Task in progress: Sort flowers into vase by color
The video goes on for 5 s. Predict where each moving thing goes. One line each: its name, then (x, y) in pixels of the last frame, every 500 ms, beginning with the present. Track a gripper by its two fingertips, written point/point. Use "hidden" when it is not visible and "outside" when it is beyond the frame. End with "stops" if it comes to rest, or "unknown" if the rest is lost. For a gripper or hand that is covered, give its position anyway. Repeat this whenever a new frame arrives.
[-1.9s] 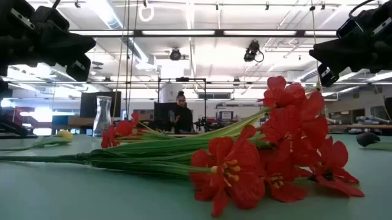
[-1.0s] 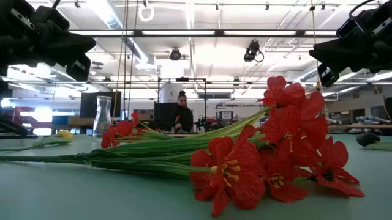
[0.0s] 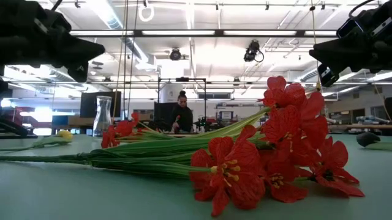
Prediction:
red flower bunch: hidden hidden hidden hidden hidden hidden hidden (236, 126) (225, 98) (220, 66) (219, 58)
robot's left gripper: (104, 50)/(103, 48) (104, 30)/(102, 27) (99, 12)/(98, 9) (114, 46)/(114, 43) (117, 69)/(117, 67) (118, 70)/(118, 68) (126, 71)/(128, 64) (134, 71)/(137, 61) (154, 60)/(154, 58) (182, 71)/(180, 74) (184, 79)/(183, 80)
robot's right gripper: (312, 49)/(308, 54) (298, 48)/(297, 52) (291, 77)/(292, 83) (258, 76)/(261, 81) (213, 98)/(216, 102) (213, 121)/(218, 122) (223, 141)/(226, 141) (230, 136)/(231, 137) (224, 99)/(224, 101) (221, 61)/(222, 62) (221, 58)/(222, 61)

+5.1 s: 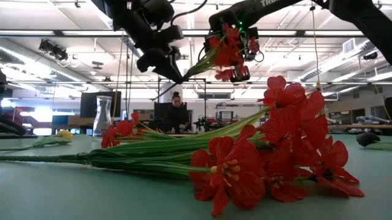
red flower bunch: (219, 57) (207, 49) (171, 40) (124, 26) (106, 28) (104, 36) (103, 66) (99, 73) (100, 71) (96, 70) (96, 70)
robot's left gripper: (184, 81)/(183, 82) (178, 76)/(178, 76) (155, 64)/(155, 64) (118, 50)/(118, 50) (105, 61)/(105, 61) (104, 68)/(104, 68) (99, 74)/(109, 72) (88, 54)/(99, 53) (98, 31)/(110, 29) (124, 17)/(131, 10) (136, 20)/(140, 12)
robot's right gripper: (221, 58)/(222, 61) (217, 49)/(220, 58) (238, 25)/(243, 32) (239, 26)/(244, 32) (227, 34)/(232, 42) (226, 36)/(231, 43) (228, 37)/(235, 47) (261, 73)/(271, 79) (225, 86)/(231, 95) (239, 104)/(252, 113) (321, 74)/(361, 79)

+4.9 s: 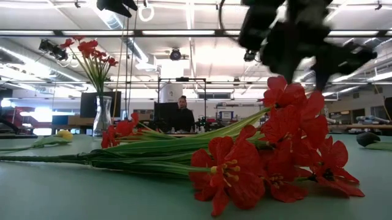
red flower bunch: hidden hidden hidden hidden hidden hidden (322, 28) (219, 9) (191, 9) (177, 9) (156, 7)
red flower bunch with long leaves: (239, 155) (239, 155) (239, 155) (239, 155) (234, 154) (220, 151) (209, 149) stops
robot's left gripper: (132, 18)/(137, 11) (146, 26)/(148, 18) (148, 4)/outside outside outside outside outside outside outside outside outside
robot's right gripper: (293, 84)/(323, 92) outside outside outside outside outside outside outside outside outside outside

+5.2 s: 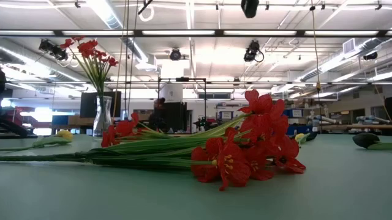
red flower bunch: (146, 6) (136, 15) (155, 18) (174, 20) (178, 21) (173, 21) (155, 25) (142, 29) (145, 28) (157, 21) (162, 19)
robot's left gripper: outside (163, 8)/(163, 7) (176, 14)/(176, 14) (193, 21)/(193, 21) (194, 29)/(194, 29) (151, 27)/(155, 20) (119, 5)/outside (108, 6)/(115, 1) (107, 10)/(115, 6) (128, 29)/(133, 27) (160, 22)/(163, 17)
robot's right gripper: outside outside (214, 14)/(219, 25) (201, 12)/(203, 23) (186, 6)/(186, 11) (168, 29)/(168, 30) (143, 46)/(143, 47) (129, 45)/(129, 45) (132, 45)/(132, 45) (152, 20)/(152, 20) (161, 5)/(161, 7)

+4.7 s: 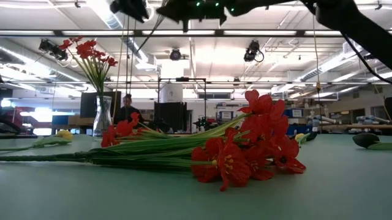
red flower bunch: (159, 18) (164, 20) (162, 15) (153, 13) (157, 16) (155, 18) (140, 17) (125, 15) (112, 27) (115, 38) (122, 44)
robot's left gripper: (145, 23)/(149, 19) (168, 22)/(170, 17) (165, 20)/(166, 20) (142, 34)/(142, 34) (154, 41)/(154, 41) (138, 40)/(138, 40) (126, 57)/(126, 57) (125, 29)/(125, 29) (106, 55)/(106, 55) (117, 60)/(117, 60) (119, 68)/(119, 68)
robot's right gripper: (159, 11)/(159, 11) (162, 5)/(162, 6) (167, 10)/(168, 13) (175, 14)/(177, 23) (172, 15)/(174, 23) (172, 21)/(174, 30) stops

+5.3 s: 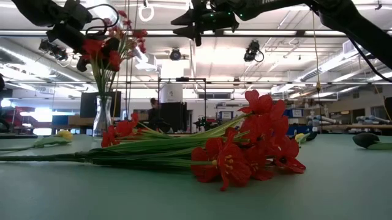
red flower bunch: (123, 48) (130, 65) (124, 72) stops
robot's left gripper: (118, 70)/(119, 69) (117, 65)/(122, 62) (115, 54)/(120, 51) (114, 40)/(120, 35) (115, 23)/(122, 15) (140, 23)/(143, 12) (158, 33)/(162, 20) (169, 38)/(175, 26) (168, 39)/(175, 28) (169, 39)/(176, 27) (166, 42)/(174, 31)
robot's right gripper: (172, 21)/(173, 30) (172, 20)/(173, 29) (172, 28)/(174, 36) (176, 44)/(180, 53) (217, 79)/(225, 84) (246, 98)/(256, 99) (264, 98)/(276, 100) (291, 131)/(303, 132) (296, 139)/(306, 140) (295, 142)/(302, 143) (281, 136)/(281, 136)

